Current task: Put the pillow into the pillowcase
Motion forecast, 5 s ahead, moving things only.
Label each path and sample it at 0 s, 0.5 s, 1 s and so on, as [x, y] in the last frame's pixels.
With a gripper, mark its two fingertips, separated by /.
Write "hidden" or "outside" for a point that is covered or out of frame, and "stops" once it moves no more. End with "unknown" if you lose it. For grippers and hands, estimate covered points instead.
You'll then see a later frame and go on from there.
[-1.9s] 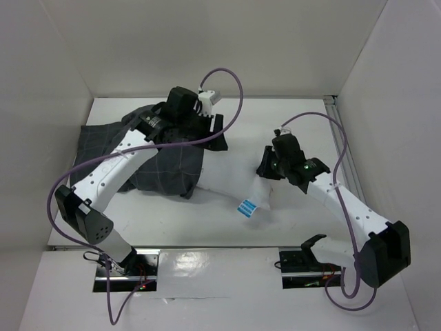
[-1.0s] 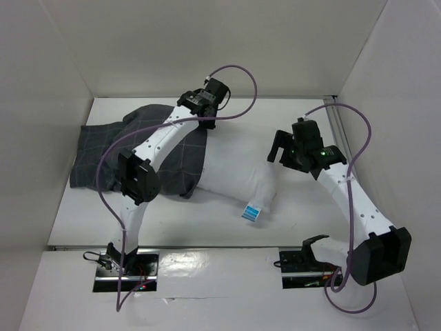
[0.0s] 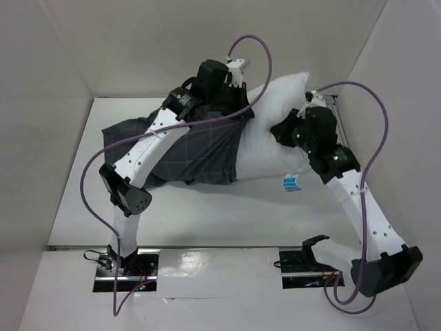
white pillow: [244, 137] [227, 150] [224, 145] [224, 145] [223, 142] [215, 109] [214, 105] [222, 136] [224, 130] [231, 123] [235, 120]
dark grey checked pillowcase: [181, 146] [169, 128] [165, 121] [165, 120] [165, 117] [159, 98] [162, 101] [174, 126] [173, 107] [177, 98] [179, 96]
robot's left gripper: [255, 116]/[255, 116] [247, 121]/[264, 125] [180, 152]/[201, 156] [173, 175]/[192, 176] [188, 164]/[191, 164] [209, 149]/[209, 149] [239, 90]/[239, 90] [226, 115]/[226, 115] [222, 106]/[239, 107] [194, 98]/[210, 99] [197, 124]/[215, 127]
robot's right gripper: [270, 131]/[270, 131] [259, 168]/[267, 171] [257, 155]/[279, 162] [259, 166]/[282, 172] [256, 173]/[278, 178] [249, 169]/[249, 169] [257, 100]/[257, 100] [274, 150]/[274, 150] [270, 124]/[285, 136] [287, 113]/[305, 126] [307, 115]/[325, 130]

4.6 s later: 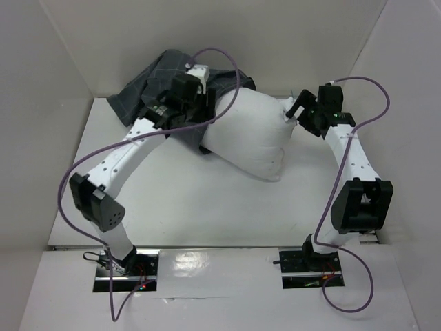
white pillow: [232, 122] [236, 120] [233, 121] [229, 123] [225, 124] [232, 154] [242, 190] [247, 210] [234, 189] [216, 156] [212, 147]
dark grey checked pillowcase: [178, 97] [179, 96] [177, 102] [175, 109] [173, 116] [180, 158] [189, 206] [196, 234] [188, 190] [176, 128] [177, 125]
robot's left gripper: [197, 111]/[215, 114] [197, 125]/[215, 128] [198, 126]/[215, 130] [186, 129]/[199, 132] [224, 115]/[224, 115] [267, 158]/[267, 158] [246, 115]/[258, 119] [201, 184]/[212, 184] [237, 131]/[237, 131] [236, 117]/[236, 117] [179, 137]/[202, 141]
robot's right gripper: [287, 115]/[305, 128] [309, 112]/[326, 128] [269, 126]/[288, 136] [269, 127]/[278, 132] [268, 122]/[268, 122] [252, 153]/[252, 153] [267, 171]/[267, 171] [271, 174]/[271, 174] [276, 156]/[277, 156] [257, 169]/[257, 169] [256, 143]/[276, 151]

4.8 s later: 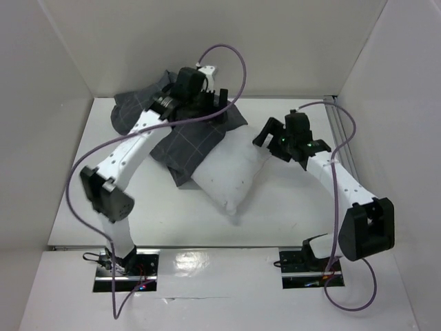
white pillow: [212, 146] [212, 148] [212, 148] [212, 148] [212, 147] [202, 129] [218, 91] [188, 132] [201, 155] [195, 162] [207, 151]
dark grey checked pillowcase: [177, 126] [177, 125] [177, 124] [177, 124] [177, 124] [169, 112] [176, 100] [170, 130] [171, 147] [169, 142] [168, 138]
robot's left gripper: [205, 115]/[227, 119] [166, 182]/[188, 185] [174, 181]/[192, 184] [172, 178]/[189, 179] [171, 178]/[177, 177] [179, 172]/[179, 172] [231, 96]/[231, 96] [244, 142]/[244, 142] [220, 151]/[220, 151] [247, 121]/[247, 121] [217, 88]/[237, 92]
robot's right gripper: [254, 142]/[272, 153] [250, 166]/[271, 172] [250, 169]/[270, 175] [242, 175]/[260, 179] [240, 179]/[258, 182] [223, 189]/[235, 189] [250, 82]/[250, 82] [237, 163]/[237, 163] [249, 173]/[249, 173] [245, 175]/[245, 175] [268, 138]/[279, 151]

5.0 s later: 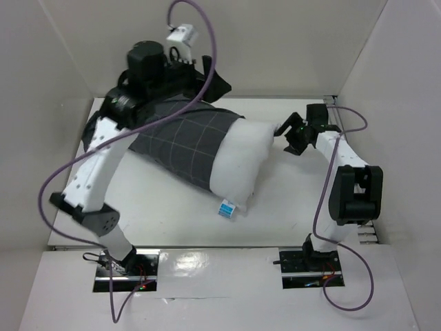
white pillow: [208, 149] [209, 151] [209, 151] [215, 132] [219, 137] [204, 160] [207, 161] [207, 159] [231, 146] [226, 139] [224, 136]
dark grey checked pillowcase: [167, 137] [164, 134] [164, 134] [173, 128] [187, 140] [169, 170] [168, 168] [170, 164] [210, 141] [206, 133] [204, 127]
robot's left gripper: [210, 81]/[231, 87] [206, 149]/[226, 157] [203, 147]/[213, 150] [230, 126]/[230, 126] [270, 126]/[270, 126] [251, 134]/[267, 140] [179, 168]/[203, 172] [173, 175]/[173, 175] [210, 129]/[210, 129] [215, 170]/[224, 174] [216, 196]/[233, 203]
robot's right gripper: [273, 135]/[285, 149] [267, 133]/[286, 142] [246, 166]/[265, 171] [243, 144]/[243, 144] [250, 137]/[250, 137] [249, 146]/[262, 153] [260, 165]/[280, 170] [253, 169]/[253, 169] [265, 169]/[265, 169] [261, 168]/[261, 168] [259, 159]/[259, 159]

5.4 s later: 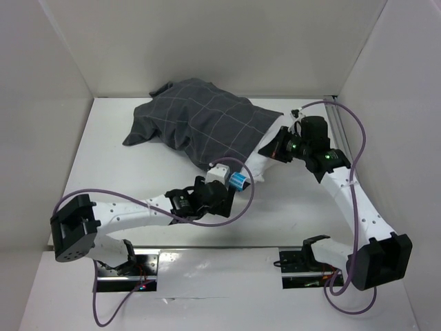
white pillow: [224, 132] [224, 132] [224, 132] [212, 148] [201, 166] [197, 168] [192, 171] [192, 168] [192, 169] [188, 155] [188, 155]
dark grey checked pillowcase: [203, 124] [203, 124] [203, 124] [195, 132] [192, 140] [189, 143] [185, 145] [185, 142] [185, 143] [183, 133] [184, 133]
robot's left gripper: [210, 197]/[230, 204] [222, 184]/[243, 189] [225, 180]/[235, 181] [213, 184]/[213, 184] [163, 200]/[163, 200] [150, 205]/[150, 205] [148, 206]/[148, 206] [154, 204]/[154, 204] [151, 193]/[151, 193] [141, 176]/[141, 176] [141, 176]/[141, 176]
robot's right gripper: [260, 151]/[260, 151] [259, 151]/[259, 151] [259, 151]/[259, 151] [249, 165]/[249, 165] [189, 220]/[206, 208] [250, 182]/[264, 183] [233, 208]/[237, 208] [232, 192]/[255, 190] [223, 206]/[233, 201] [223, 187]/[243, 181] [250, 189]/[268, 190]

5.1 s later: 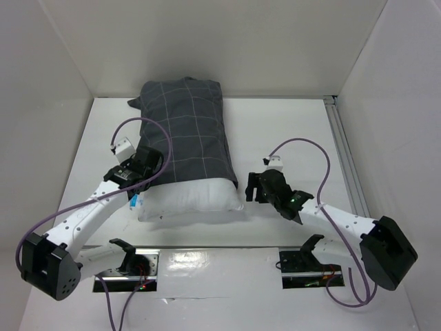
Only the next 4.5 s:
white pillow: [188, 155] [188, 155] [189, 154] [192, 142] [208, 90] [276, 112] [294, 114] [269, 112] [258, 112] [258, 110]
dark grey checked pillowcase: [185, 133] [185, 133] [186, 132] [188, 125] [204, 108] [299, 132] [323, 139] [300, 133] [289, 128] [288, 128]
robot's left gripper: [142, 176]/[142, 176] [142, 177]/[142, 177] [142, 177]/[142, 177] [143, 167]/[143, 167] [120, 58]/[120, 58] [108, 29]/[108, 29] [176, 116]/[176, 116] [187, 138]/[193, 131] [197, 138]/[204, 132] [180, 138]/[185, 128]
robot's right gripper: [246, 191]/[264, 190] [236, 191]/[250, 187] [235, 182]/[238, 181] [245, 162]/[245, 162] [270, 76]/[270, 76] [294, 29]/[294, 29] [278, 55]/[278, 55] [255, 51]/[255, 51] [250, 47]/[250, 47] [249, 49]/[249, 49]

